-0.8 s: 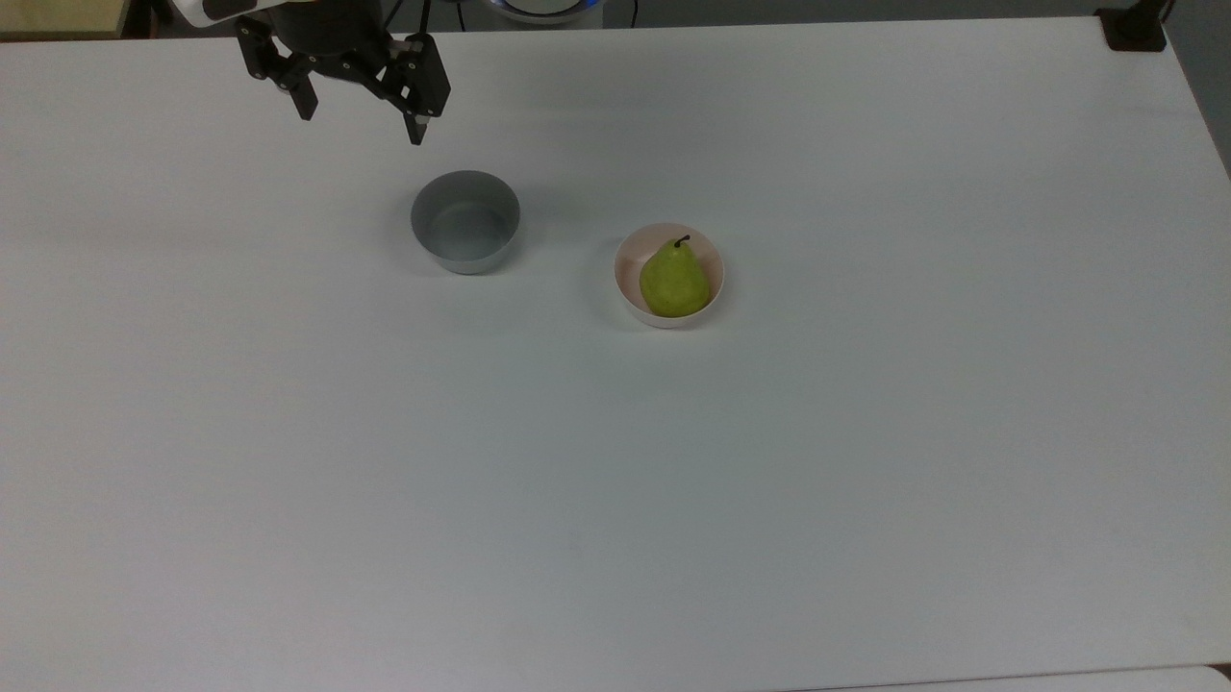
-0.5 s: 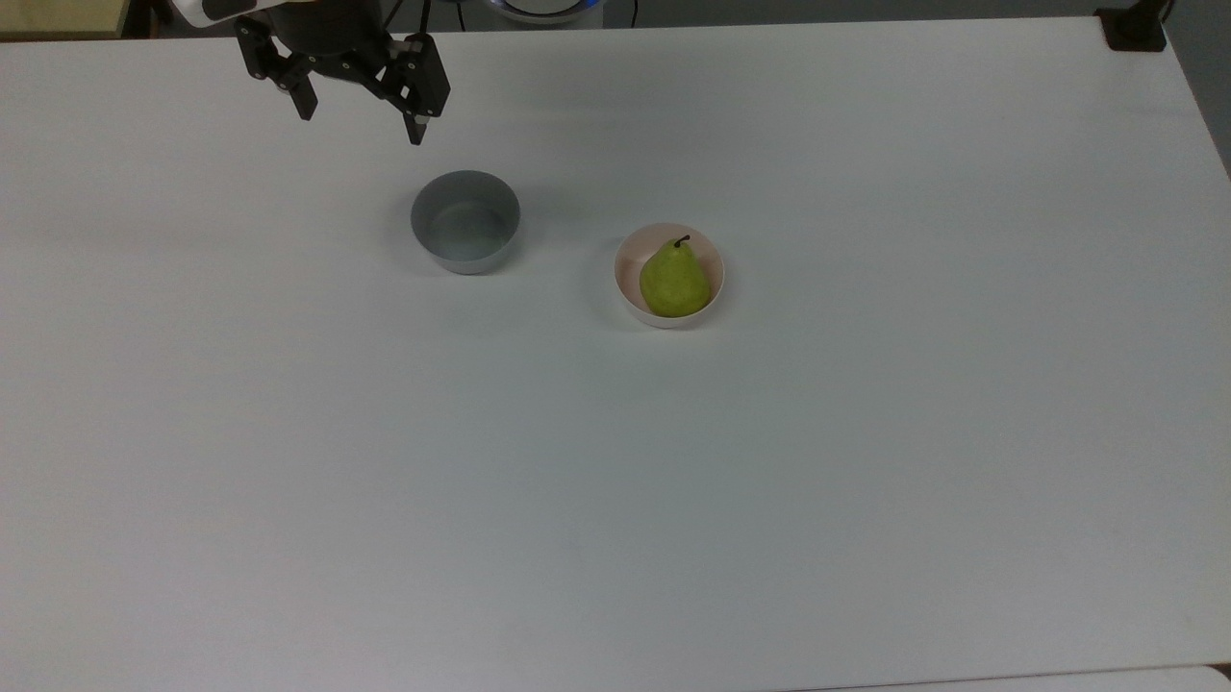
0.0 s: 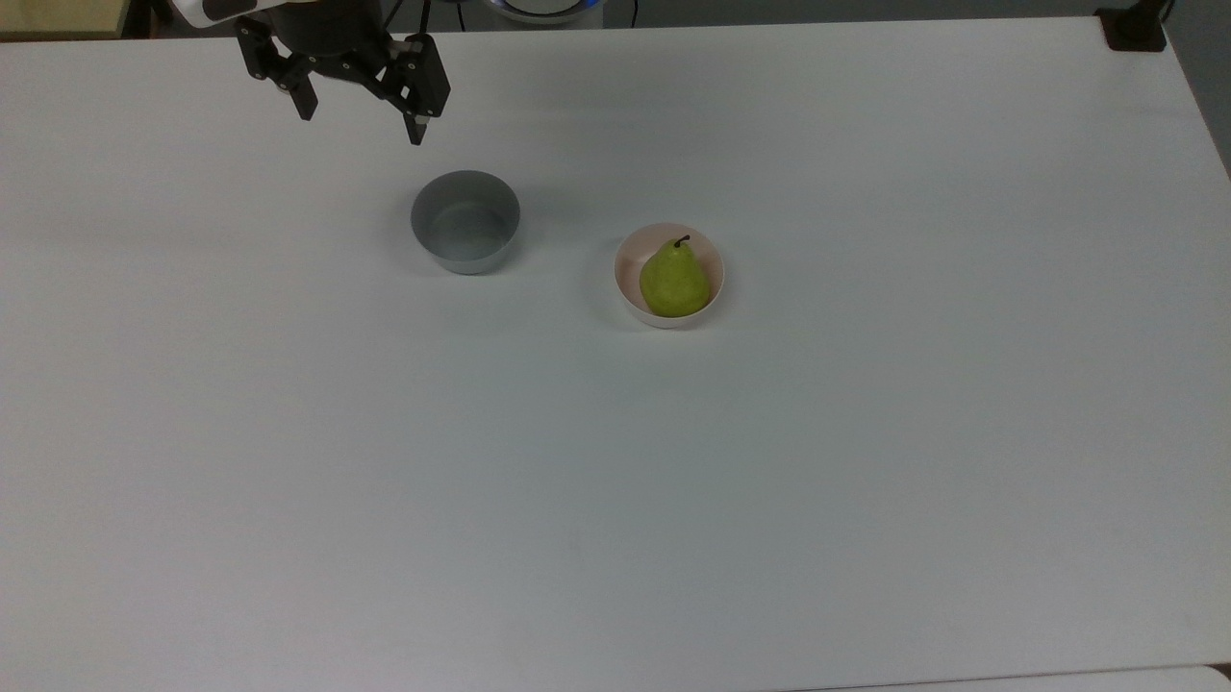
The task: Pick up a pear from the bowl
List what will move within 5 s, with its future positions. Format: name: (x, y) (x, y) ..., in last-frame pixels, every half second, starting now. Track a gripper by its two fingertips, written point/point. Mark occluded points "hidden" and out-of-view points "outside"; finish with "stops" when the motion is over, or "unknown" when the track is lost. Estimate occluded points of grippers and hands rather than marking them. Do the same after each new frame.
green pear: (675, 279) (675, 279) (675, 279) (675, 279) (675, 279) (673, 270) (603, 248) (453, 269) (406, 307) (406, 329) (406, 338)
gripper: (315, 111)/(414, 134) (419, 136)/(523, 147) (613, 198)/(707, 190) (637, 272)/(720, 263) (644, 286)/(710, 272) (652, 287)/(704, 272) (594, 239)/(655, 227) (391, 257)/(457, 254) (374, 313)/(436, 312) (361, 317)/(449, 316) (337, 222)/(436, 237)

